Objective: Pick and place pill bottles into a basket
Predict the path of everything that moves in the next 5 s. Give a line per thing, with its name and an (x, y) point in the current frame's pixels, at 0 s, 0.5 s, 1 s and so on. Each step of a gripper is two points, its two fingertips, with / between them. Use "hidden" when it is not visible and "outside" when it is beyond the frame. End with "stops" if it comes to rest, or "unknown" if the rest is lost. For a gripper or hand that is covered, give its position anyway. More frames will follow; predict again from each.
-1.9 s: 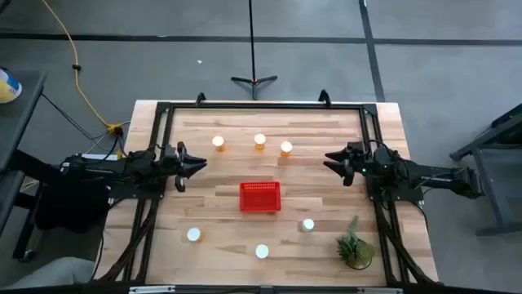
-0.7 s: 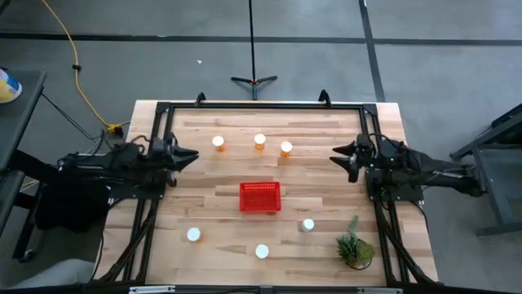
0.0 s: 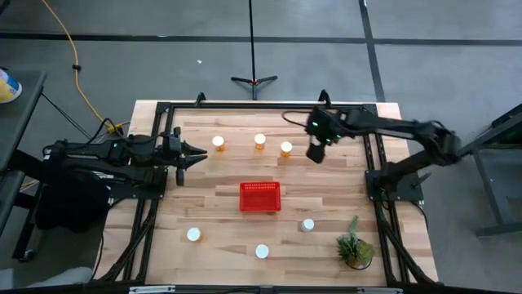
robot's right gripper: (308, 149)/(315, 137) (287, 147)/(294, 134) (283, 148)/(290, 135) (282, 145)/(292, 133) (281, 154)/(293, 141) (279, 153)/(291, 139) (280, 155)/(292, 142) stops

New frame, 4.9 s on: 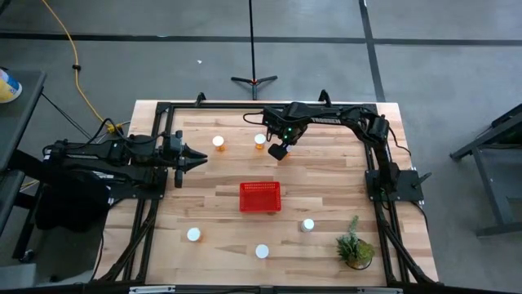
orange pill bottle with white cap: (286, 149) (286, 149) (286, 149) (286, 150) (285, 152) (283, 154) hidden hidden hidden (239, 173) (238, 174)
robot's right gripper: (281, 154)/(290, 144) (282, 153)/(289, 144) (283, 152)/(289, 146) (283, 152)/(288, 146) (282, 154)/(288, 148) (281, 158)/(286, 151) (281, 155)/(286, 148) (276, 154)/(281, 146) (267, 158)/(273, 148) (267, 164)/(269, 160) (259, 157)/(264, 148)

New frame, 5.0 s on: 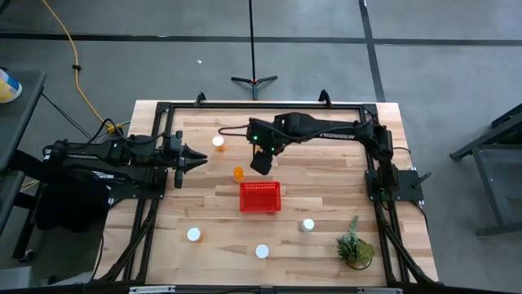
robot's right gripper: (259, 157)/(264, 148) (257, 152)/(266, 138) (260, 143)/(269, 131) (256, 142)/(266, 130) (256, 142)/(266, 130) (256, 141)/(267, 129) (254, 150)/(264, 138) (254, 150)/(264, 139) (255, 148)/(262, 141) stops

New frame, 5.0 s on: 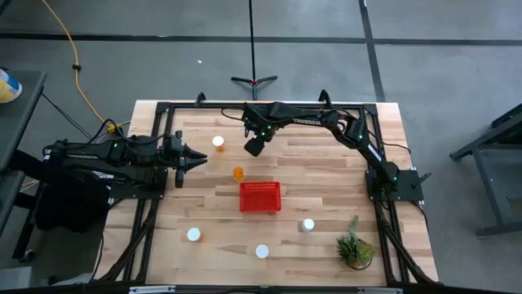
robot's right gripper: (256, 148)/(261, 142) (255, 149)/(260, 143) (252, 141)/(257, 134) (256, 142)/(261, 134) (257, 155)/(261, 146) (257, 164)/(262, 154) (257, 173)/(262, 163) (258, 183)/(264, 173) (260, 187)/(266, 177) (264, 190)/(269, 180) (264, 187)/(270, 177)

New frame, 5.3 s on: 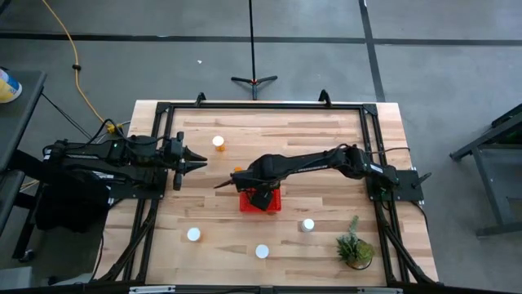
robot's right gripper: (270, 191)/(275, 181) (270, 191)/(275, 181) (269, 190)/(274, 181) (268, 191)/(275, 179) (267, 191)/(274, 179) (264, 188)/(271, 177) (263, 185)/(269, 174) (259, 183)/(265, 172) (257, 179)/(264, 165) (245, 171)/(252, 157) (240, 176)/(247, 163)

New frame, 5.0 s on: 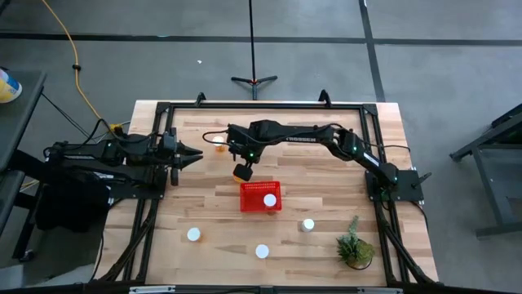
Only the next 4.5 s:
orange pill bottle with white cap: (238, 174) (238, 174) (238, 174) (238, 174) (237, 173) (237, 172) hidden hidden hidden (226, 157)
robot's right gripper: (240, 176)/(247, 163) (235, 176)/(242, 163) (235, 183)/(242, 170) (234, 183)/(239, 172) (232, 179)/(235, 173) (231, 179)/(234, 173) (230, 173)/(234, 167) (233, 162)/(236, 155) (230, 162)/(233, 155) (226, 160)/(229, 153)

